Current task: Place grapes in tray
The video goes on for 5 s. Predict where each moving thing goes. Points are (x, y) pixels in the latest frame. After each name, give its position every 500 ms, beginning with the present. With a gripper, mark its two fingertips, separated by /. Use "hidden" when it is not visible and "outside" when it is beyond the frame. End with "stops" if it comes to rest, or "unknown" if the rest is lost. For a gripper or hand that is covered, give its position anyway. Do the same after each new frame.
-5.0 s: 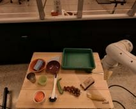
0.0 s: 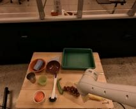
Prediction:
robot gripper: (84, 102)/(75, 84) (84, 103)/(75, 85) (83, 103)/(74, 85) (83, 104)/(74, 86) (82, 104)/(73, 87) (82, 104)/(72, 87) (81, 104)/(72, 87) (81, 104)/(72, 87) (79, 103)/(73, 87) (77, 101)/(73, 88) (75, 99)/(74, 89)

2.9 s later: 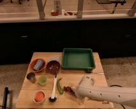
bunch of purple grapes: (72, 91) (72, 91) (72, 91) (73, 92) (73, 93) (73, 93) (76, 92) (77, 90) (78, 87) (79, 84) (80, 81)
robot gripper: (81, 105)/(72, 88) (81, 104)/(72, 87) (79, 103)/(72, 87) (77, 101)/(73, 88) (76, 100)/(74, 89) (74, 98)/(75, 91) (76, 96)/(76, 90) (77, 93)/(78, 88) (78, 90)/(78, 85) (79, 87)/(79, 82) (80, 84)/(80, 79)

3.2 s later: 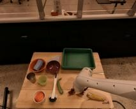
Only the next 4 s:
bunch of purple grapes: (76, 92) (78, 89) (79, 86) (80, 83) (81, 80) (82, 76) (83, 73) (84, 70) (85, 68)
robot gripper: (76, 95)/(77, 90) (77, 92)/(78, 87) (78, 89)/(79, 84) (79, 86)/(79, 81) (80, 82)/(80, 77) (81, 79)/(81, 74) (82, 76)/(81, 71) (83, 73)/(82, 68) (84, 70)/(83, 65)

